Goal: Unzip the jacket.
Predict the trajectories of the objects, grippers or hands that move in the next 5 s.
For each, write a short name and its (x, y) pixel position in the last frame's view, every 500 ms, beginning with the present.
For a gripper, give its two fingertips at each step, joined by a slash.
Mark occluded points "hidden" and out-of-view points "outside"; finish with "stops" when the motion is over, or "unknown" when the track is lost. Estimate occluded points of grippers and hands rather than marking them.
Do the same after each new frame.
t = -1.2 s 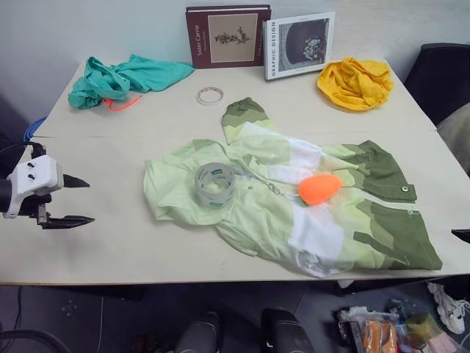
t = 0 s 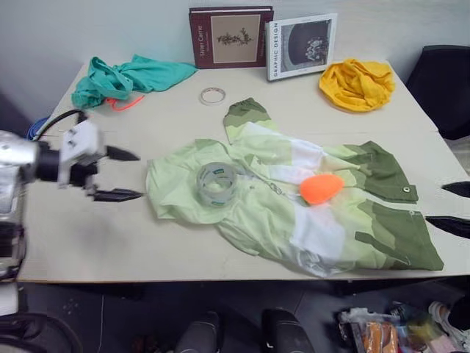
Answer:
clear tape roll: (217, 185) (219, 185) (223, 184) (155, 169) (105, 180) (65, 199) (49, 205) stops
green and white jacket: (291, 197) (291, 197) (291, 197) (291, 197) (291, 197) (291, 197) (288, 199) (281, 204) (273, 209) (267, 211) (268, 212)
orange plush carrot zipper pull: (321, 189) (321, 189) (321, 189) (321, 189) (321, 189) (321, 189) (317, 192) (308, 200) (299, 207) (294, 209) (293, 209)
left gripper: (141, 159)/(145, 194) (205, 176)/(203, 202) (229, 193)/(226, 207) (166, 174)/(171, 185) (149, 159)/(156, 180) (147, 147)/(155, 179) (186, 181)/(187, 214) (198, 207)/(199, 230) (210, 233)/(212, 246) (213, 215)/(215, 230) (219, 167)/(219, 194)
right gripper: (441, 187)/(424, 218) (363, 190)/(356, 231) (319, 196)/(316, 240) (301, 186)/(298, 228) (317, 195)/(315, 236) (343, 208)/(341, 248) (372, 227)/(370, 261) (376, 242)/(372, 266) (380, 257)/(375, 271) (359, 229)/(354, 250) (317, 178)/(313, 212)

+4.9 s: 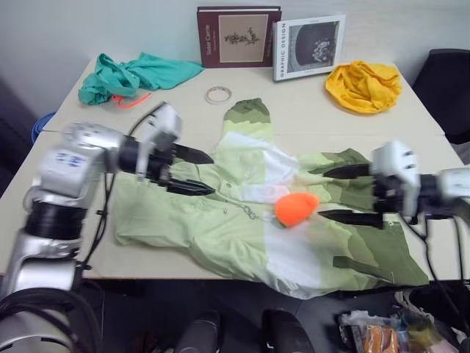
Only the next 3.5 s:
clear tape roll: (53, 202) (40, 208) (44, 207) (46, 207) (41, 215) (42, 214) (46, 211) (49, 207)
green and white jacket: (269, 212) (263, 212) (264, 212) (264, 212) (258, 211) (259, 212) (262, 212) (264, 213)
orange plush carrot zipper pull: (295, 209) (286, 207) (303, 199) (342, 188) (446, 178) (434, 176) (407, 188) (379, 200)
left gripper: (214, 162)/(216, 191) (236, 188)/(233, 207) (234, 196)/(230, 214) (233, 199)/(229, 217) (225, 202)/(222, 219) (223, 201)/(220, 220) (222, 199)/(220, 221) (221, 196)/(220, 221)
right gripper: (322, 174)/(317, 213) (297, 193)/(297, 210) (315, 190)/(315, 201) (336, 188)/(335, 192) outside outside outside (399, 196)/(392, 204)

